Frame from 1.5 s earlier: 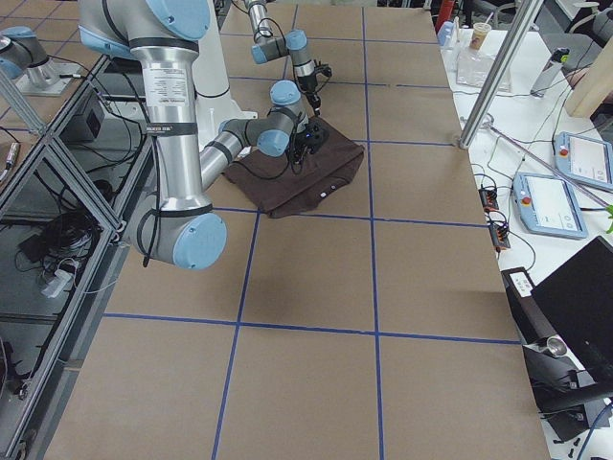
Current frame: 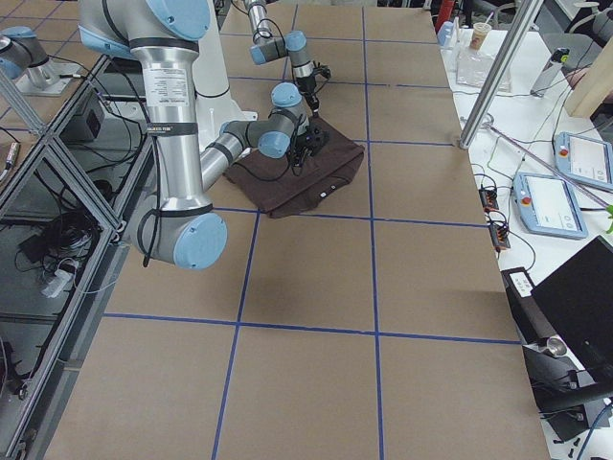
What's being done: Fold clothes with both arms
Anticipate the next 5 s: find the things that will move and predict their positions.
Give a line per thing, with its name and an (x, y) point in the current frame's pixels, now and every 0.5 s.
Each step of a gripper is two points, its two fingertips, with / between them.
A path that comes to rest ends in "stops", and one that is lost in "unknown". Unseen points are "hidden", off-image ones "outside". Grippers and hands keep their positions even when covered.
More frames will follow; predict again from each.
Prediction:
dark brown shirt: (295, 167) (312, 159) (330, 150) (347, 142) stops
robot's left gripper: (316, 118)/(316, 118) (335, 110)/(335, 110) (381, 106)/(381, 107) (393, 109)/(394, 110) (372, 98)/(377, 100) (369, 96)/(374, 97) stops
robot's right gripper: (317, 149)/(301, 166) (317, 147)/(301, 165) (319, 137)/(304, 155) (323, 127)/(309, 145) (312, 133)/(305, 151) (297, 138)/(300, 152) (289, 145)/(297, 157) (289, 153)/(297, 165) (293, 171)/(302, 183) (299, 160)/(308, 171) (301, 151)/(310, 162)

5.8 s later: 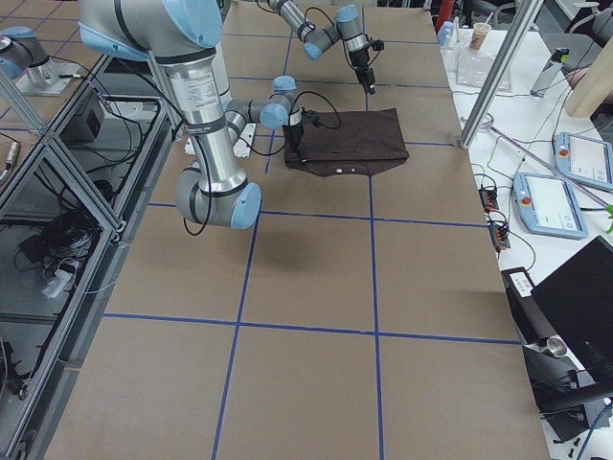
robot's right gripper: (295, 155)/(303, 166) (301, 166)/(310, 176) (307, 174)/(317, 185) (323, 154)/(331, 165) (338, 153)/(346, 165) (345, 166)/(354, 179) (342, 157)/(349, 172) (325, 139)/(319, 156) (307, 146)/(297, 158) (302, 153)/(292, 164) (299, 154)/(289, 165)

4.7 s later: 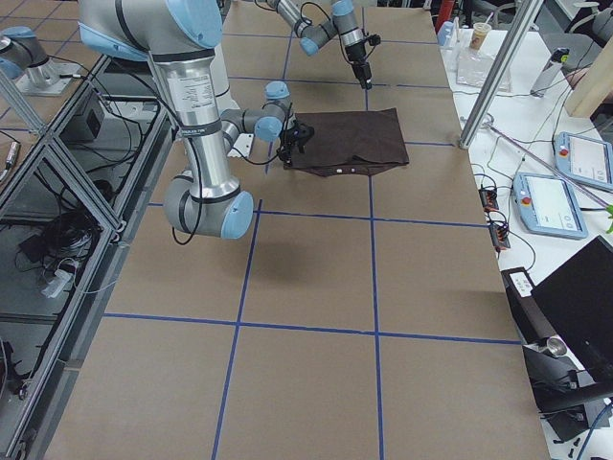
robot's left gripper: (364, 89)/(369, 90) (364, 89)/(369, 90) (364, 90)/(369, 90) (364, 90)/(368, 91) (364, 90)/(368, 91) (364, 90)/(368, 91) (363, 90)/(368, 91) (363, 90)/(368, 91) (360, 89)/(366, 89) (328, 88)/(334, 86) (299, 95)/(306, 96)
robot's right gripper: (301, 154)/(291, 165) (299, 155)/(288, 166) (299, 156)/(288, 166) (296, 159)/(287, 168) (292, 159)/(283, 169) (291, 160)/(283, 167) (291, 159)/(286, 165) (291, 162)/(290, 162) (291, 153)/(290, 154) (284, 151)/(284, 151) (283, 149)/(282, 150)

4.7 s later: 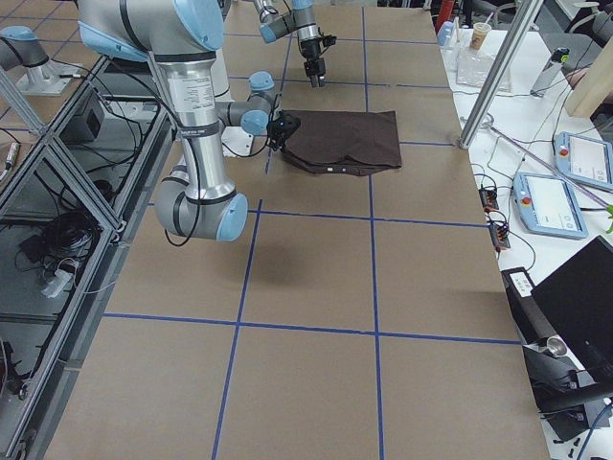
dark brown shirt: (341, 142) (341, 142) (340, 142) (340, 142) (340, 142) (340, 142) (336, 141) (332, 141) (325, 138) (333, 139) (341, 140)
robot's left gripper: (316, 89)/(322, 88) (292, 99)/(299, 101) (280, 108)/(286, 111) (281, 110)/(285, 113) (281, 111)/(284, 113) (281, 113)/(284, 114) (282, 113)/(282, 113) (277, 97)/(277, 97) (279, 85)/(279, 85) (308, 87)/(308, 87) (340, 90)/(340, 90)
robot's right gripper: (284, 150)/(283, 151) (282, 149)/(282, 150) (282, 149)/(282, 150) (282, 149)/(282, 149) (283, 148)/(282, 149) (283, 148)/(282, 149) (282, 148)/(282, 148) (274, 141)/(273, 142) (279, 129)/(279, 130) (318, 130)/(317, 131) (344, 135)/(343, 136)

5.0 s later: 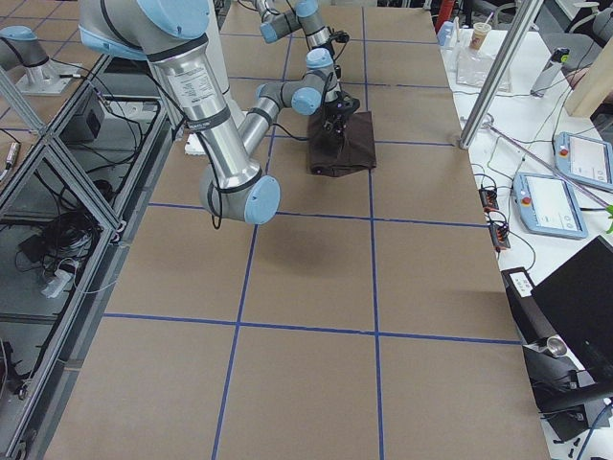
robot's left gripper: (338, 89)/(338, 89) (354, 97)/(354, 97) (377, 99)/(381, 100) (376, 86)/(383, 90) (378, 40)/(375, 48) outside/(369, 3) outside outside outside stops
robot's right gripper: (342, 135)/(342, 135) (359, 141)/(358, 141) (381, 149)/(377, 154) (385, 148)/(374, 166) (396, 186)/(390, 209) (394, 231)/(396, 261) (361, 247)/(364, 278) (356, 261)/(359, 292) (346, 266)/(349, 297) stops

